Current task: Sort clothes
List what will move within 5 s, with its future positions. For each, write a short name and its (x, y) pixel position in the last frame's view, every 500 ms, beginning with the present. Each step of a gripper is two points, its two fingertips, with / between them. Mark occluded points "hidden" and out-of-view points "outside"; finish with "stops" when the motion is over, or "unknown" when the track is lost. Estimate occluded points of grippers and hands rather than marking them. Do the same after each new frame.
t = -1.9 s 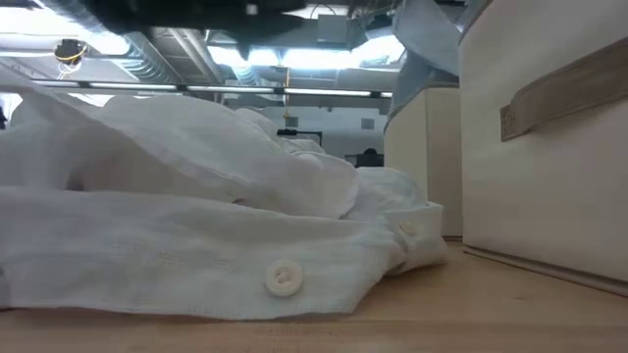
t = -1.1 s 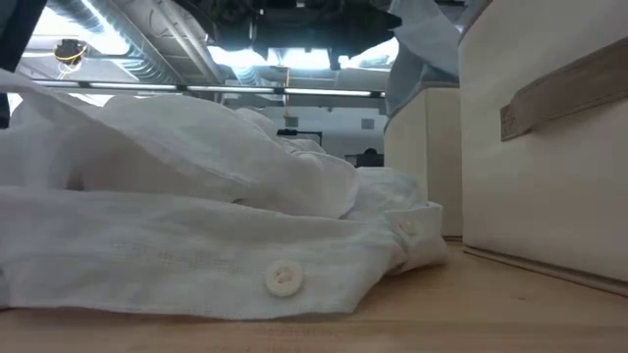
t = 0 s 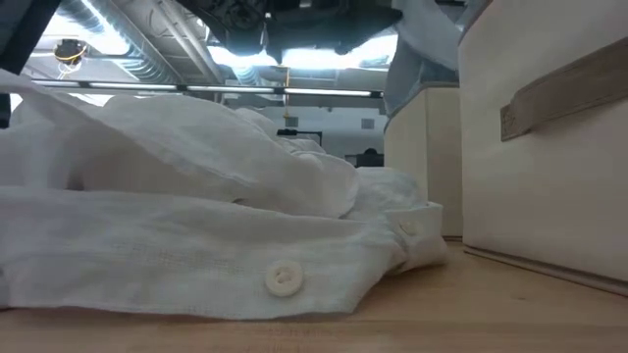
pale blue-gray garment: (425, 59) hidden (402, 94) hidden hidden hidden hidden hidden hidden hidden hidden
robot's left gripper: (402, 12)/(403, 11) (375, 71)/(375, 71) (387, 59)/(387, 59) (385, 64)/(391, 61) (329, 76)/(332, 72) (290, 81)/(292, 77) (243, 102)/(240, 97) (177, 112)/(167, 104) (153, 147)/(142, 142) (156, 160)/(145, 156) (156, 165)/(147, 163)
robot's right gripper: outside outside outside (413, 104)/(415, 105) (460, 151)/(462, 152) (457, 76)/(460, 82) (404, 5)/(399, 24) outside/(325, 5) (264, 26)/(267, 60) (246, 152)/(245, 155) (253, 227)/(255, 220)

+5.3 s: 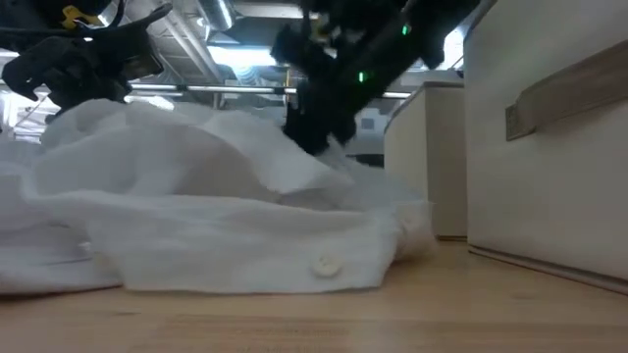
white button-up shirt: (204, 203) (229, 172) (255, 142) (283, 97) (344, 60) (387, 62) (416, 62) (414, 73) (417, 116) (467, 146) (471, 150)
robot's left gripper: (156, 166)/(146, 163) (157, 163)/(147, 160) (168, 113)/(161, 107) (172, 84)/(167, 78) (173, 91)/(168, 86) (174, 92)/(170, 86) (175, 91)/(170, 85) (176, 89)/(171, 83) (176, 89)/(172, 82) (179, 82)/(176, 74) (185, 96)/(182, 90)
robot's right gripper: (259, 173)/(260, 171) (279, 63)/(280, 63) outside outside outside outside outside outside outside outside outside

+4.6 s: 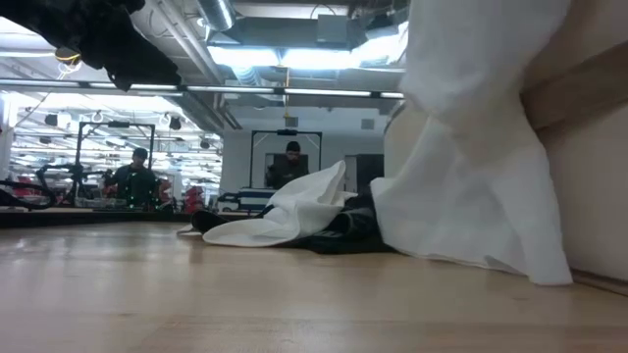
white button-up shirt: (477, 152) (469, 149) (486, 145) (485, 145) (484, 145) (484, 145) (487, 151) (493, 160) (466, 118) (439, 76) (423, 38)
robot's left gripper: (180, 80)/(177, 73) (187, 100)/(184, 94) (195, 108)/(192, 103) stops
robot's right gripper: outside outside outside outside outside outside outside/(467, 43) (556, 108)/(515, 119) (485, 118)/(483, 118) (421, 0)/(421, 2) outside

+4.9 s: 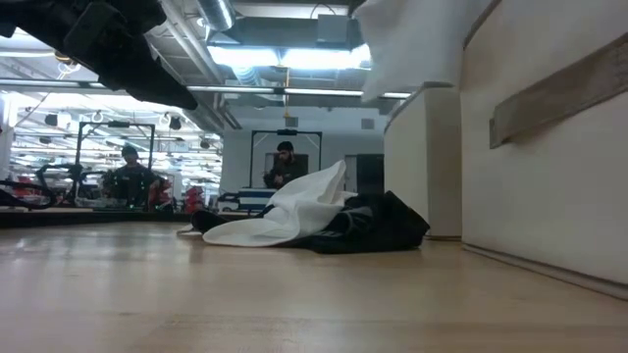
white button-up shirt: (417, 42) (446, 21) hidden hidden hidden hidden hidden hidden hidden hidden hidden
robot's right gripper: outside outside outside outside outside outside outside (314, 63)/(329, 70) (301, 173)/(317, 172) (300, 219)/(314, 217) (304, 198)/(306, 197)

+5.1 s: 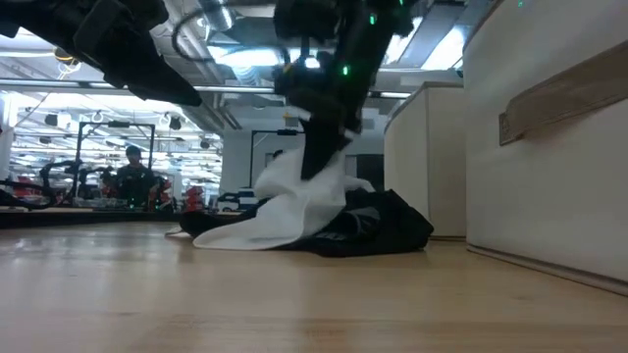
small white garment: (291, 204) (312, 134) (363, 57) hidden hidden hidden hidden hidden hidden hidden hidden
robot's right gripper: (303, 184)/(305, 184) (310, 87)/(310, 87) outside outside outside outside outside outside outside outside (356, 4)/(375, 22)

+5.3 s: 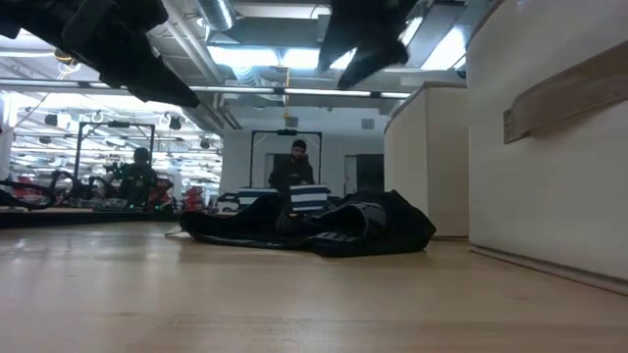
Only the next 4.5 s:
black garment: (318, 227) (315, 226) (311, 225) (308, 225) (317, 205) (345, 151) (392, 69) (428, 28) hidden hidden
robot's right gripper: (319, 73)/(340, 89) (295, 173)/(322, 171) (291, 247)/(318, 235) (297, 261)/(305, 258) (305, 242)/(305, 241) (320, 96)/(321, 96) outside outside outside outside

